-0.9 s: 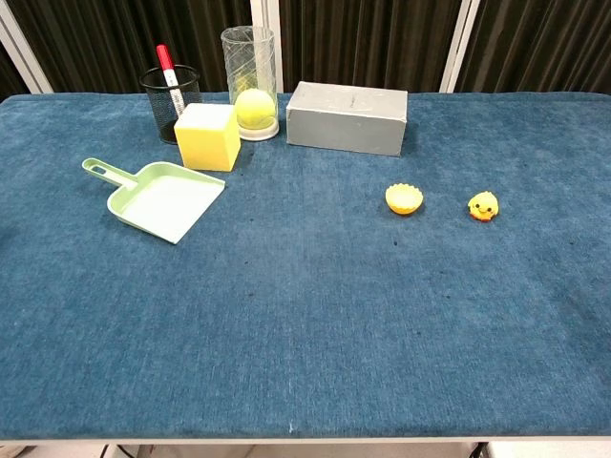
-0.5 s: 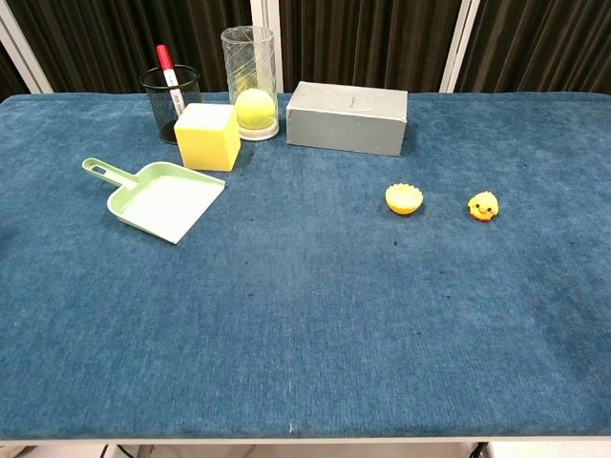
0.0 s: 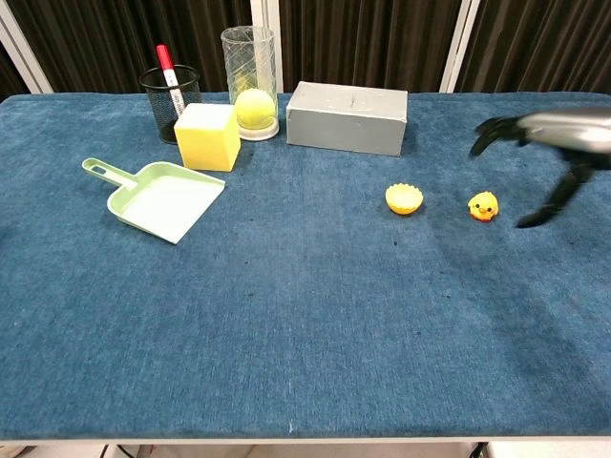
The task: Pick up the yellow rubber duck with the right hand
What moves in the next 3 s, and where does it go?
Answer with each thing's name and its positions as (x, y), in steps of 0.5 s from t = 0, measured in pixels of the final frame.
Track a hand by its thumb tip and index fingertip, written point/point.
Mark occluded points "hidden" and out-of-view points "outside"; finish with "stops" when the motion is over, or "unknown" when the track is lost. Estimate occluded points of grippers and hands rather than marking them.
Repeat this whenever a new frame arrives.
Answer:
yellow rubber duck: (483, 206) (484, 207) (484, 201) (453, 149) (411, 172) (407, 187) (405, 193)
right robot hand: (517, 225)/(472, 156) (500, 222)/(476, 182) (487, 213)/(478, 190) (458, 163)/(448, 137) (416, 183)/(405, 160) (413, 194)/(398, 170) (414, 187)/(385, 154)

